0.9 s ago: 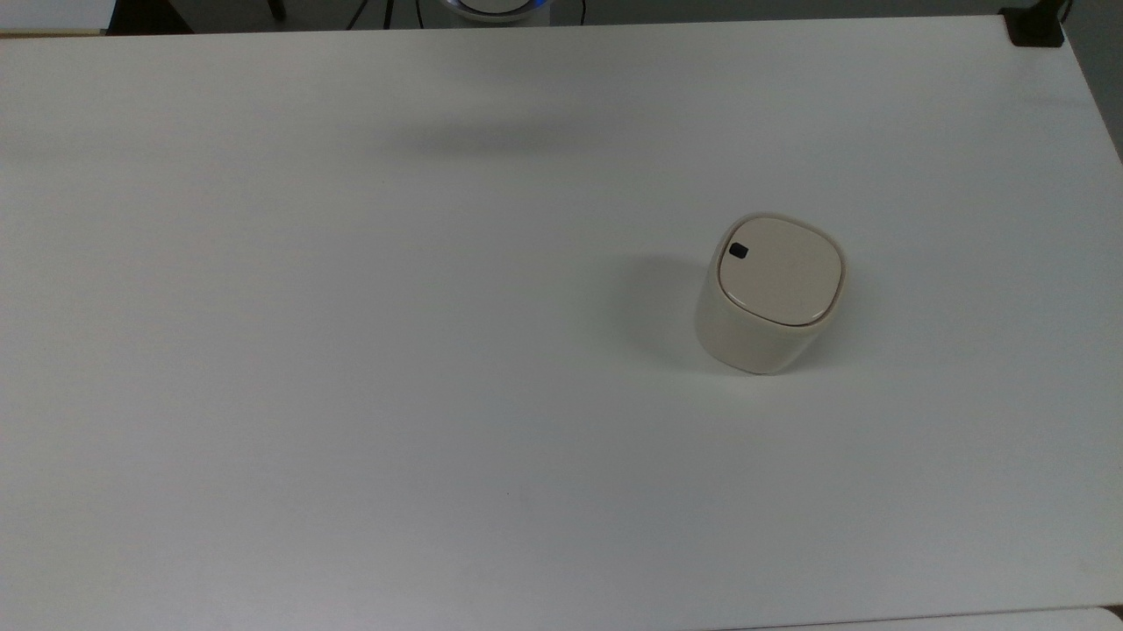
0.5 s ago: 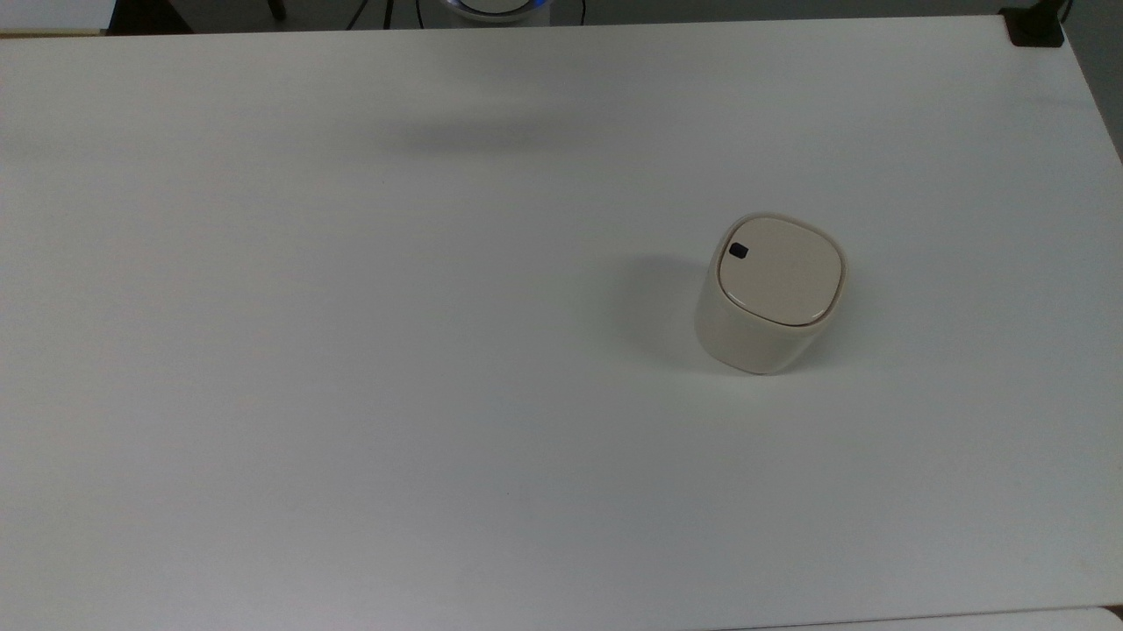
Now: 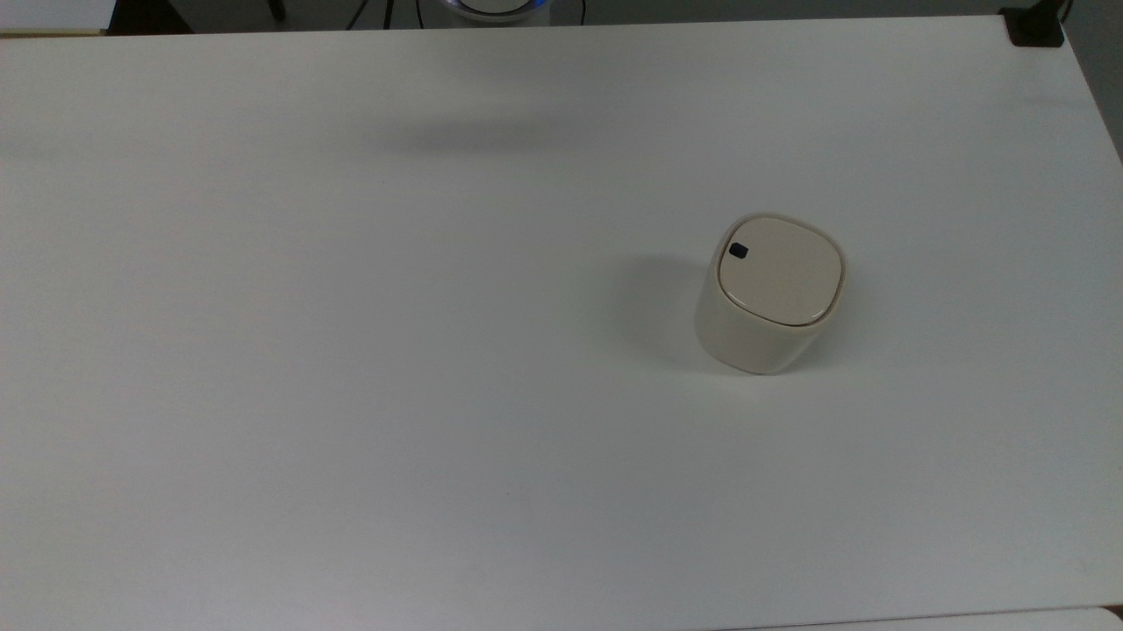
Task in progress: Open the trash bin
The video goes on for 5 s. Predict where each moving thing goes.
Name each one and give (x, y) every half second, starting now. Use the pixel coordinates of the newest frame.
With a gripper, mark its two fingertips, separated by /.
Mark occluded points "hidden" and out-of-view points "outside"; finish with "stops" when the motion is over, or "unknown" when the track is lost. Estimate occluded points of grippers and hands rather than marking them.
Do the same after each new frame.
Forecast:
gripper: outside outside outside outside outside outside (413, 48)/(414, 47) (581, 90)/(582, 89) (704, 138)/(705, 137) (734, 191)/(735, 190) (748, 238)/(749, 237)

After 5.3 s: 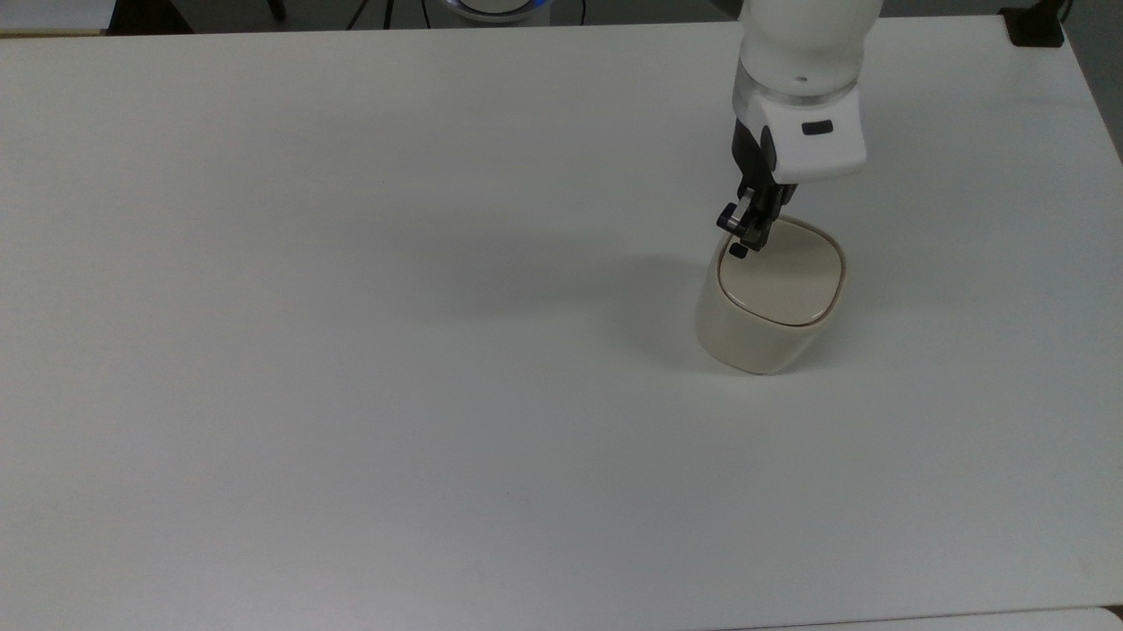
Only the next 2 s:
gripper: (754, 248)/(755, 247) (756, 259)/(756, 259) (747, 243)/(747, 243) (598, 154)/(604, 150) (372, 101)/(456, 90)

